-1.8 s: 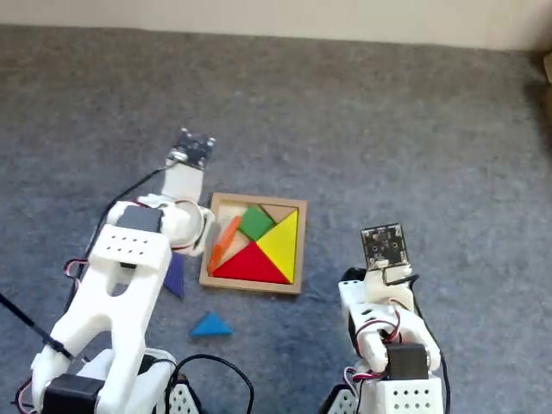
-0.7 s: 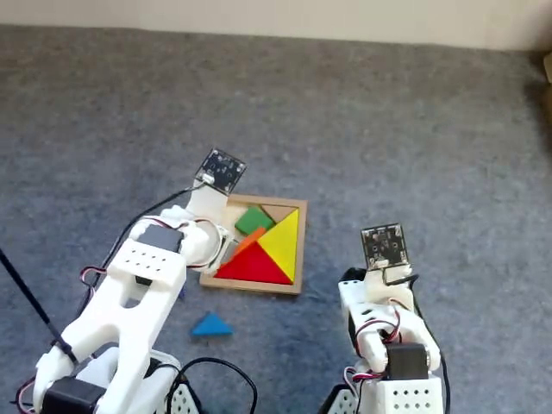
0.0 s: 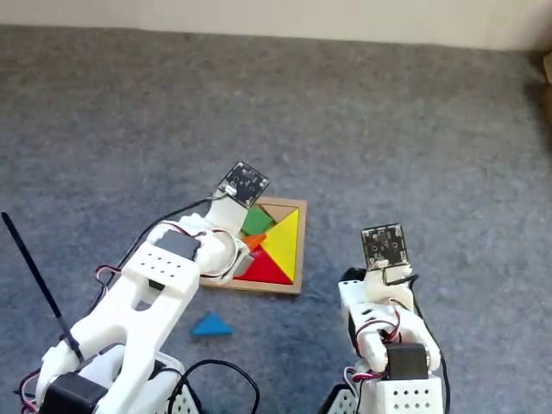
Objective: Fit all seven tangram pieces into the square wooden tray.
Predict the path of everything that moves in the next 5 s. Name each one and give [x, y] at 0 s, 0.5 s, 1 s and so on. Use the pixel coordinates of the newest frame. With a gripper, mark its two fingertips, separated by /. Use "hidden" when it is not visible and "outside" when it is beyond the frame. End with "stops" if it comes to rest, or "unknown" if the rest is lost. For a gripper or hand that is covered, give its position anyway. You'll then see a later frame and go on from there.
orange parallelogram: [240, 249] [240, 249] [239, 250] [226, 244] [216, 229] [216, 226] hidden [221, 231] [229, 234] [228, 230] [228, 229]
left gripper: [233, 257]/[242, 263] [235, 258]/[244, 264] [240, 256]/[250, 262] [231, 247]/[241, 252] [217, 239]/[227, 242] [221, 231]/[230, 234] [247, 240]/[257, 244] [198, 225]/[208, 228] [211, 234]/[221, 237] [219, 223]/[230, 227] [225, 223]/[235, 227]

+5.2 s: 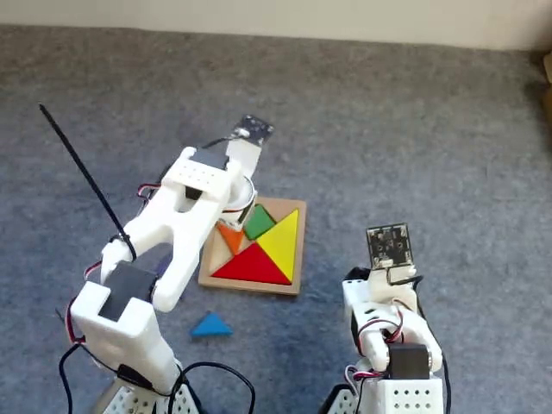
orange parallelogram: [229, 229] [223, 247] stops
small blue triangle: [211, 326] [211, 326] [211, 326] [208, 333] [205, 340] [200, 343] [194, 335] [192, 334] [188, 334] [176, 328] [162, 318]
purple triangle: [172, 273] [172, 273] [172, 273] hidden hidden hidden hidden hidden hidden [169, 265] [164, 254]
left gripper: [228, 224]/[237, 229] [224, 241]/[233, 247] [222, 250]/[230, 256] [215, 282]/[229, 290] [208, 313]/[227, 323] [201, 336]/[223, 348] [193, 326]/[206, 335] [183, 299]/[216, 315] [184, 321]/[207, 333] [160, 311]/[174, 319] [118, 284]/[141, 291]

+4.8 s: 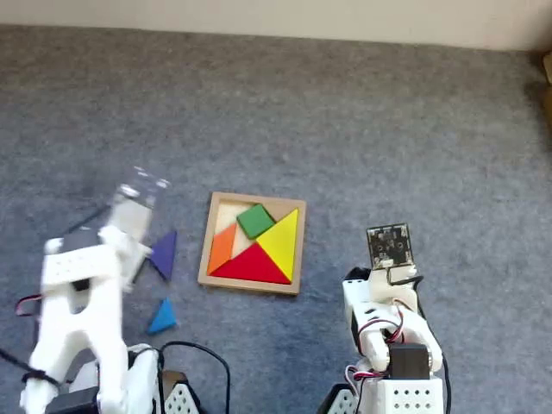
small blue triangle: [162, 318] [162, 318] [162, 318] hidden [154, 310] hidden hidden hidden [241, 241] stops
left gripper: [121, 279]/[133, 285] [114, 292]/[154, 300] [140, 313]/[176, 325] [152, 322]/[177, 332] [151, 317]/[169, 325] [162, 293]/[179, 300] [189, 267]/[207, 273] [219, 245]/[237, 250] [231, 236]/[258, 242] [232, 234]/[264, 241] [231, 228]/[262, 235]

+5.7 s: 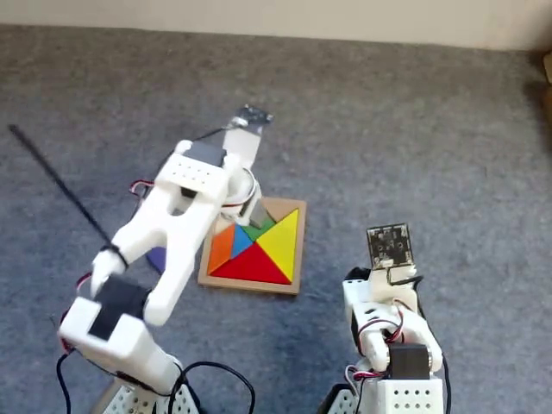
purple triangle: [164, 254] [164, 254] [164, 254] [164, 254] [163, 255] [167, 249] [187, 239] [211, 231] [228, 214] stops
left gripper: [229, 220]/[260, 227] [171, 229]/[214, 237] [137, 241]/[188, 249] [140, 253]/[188, 260] [142, 254]/[183, 263] [149, 248]/[181, 257] [169, 239]/[198, 249] [194, 231]/[218, 245] [212, 212]/[232, 229] [213, 207]/[233, 224] [205, 211]/[224, 226]

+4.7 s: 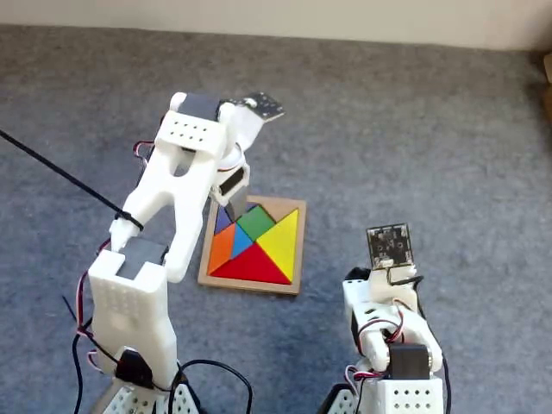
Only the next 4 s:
left gripper: [213, 204]/[233, 222] [200, 216]/[218, 229] [186, 228]/[202, 236] [180, 263]/[193, 268] [173, 287]/[183, 290] [166, 301]/[176, 304] [162, 311]/[172, 315] stops

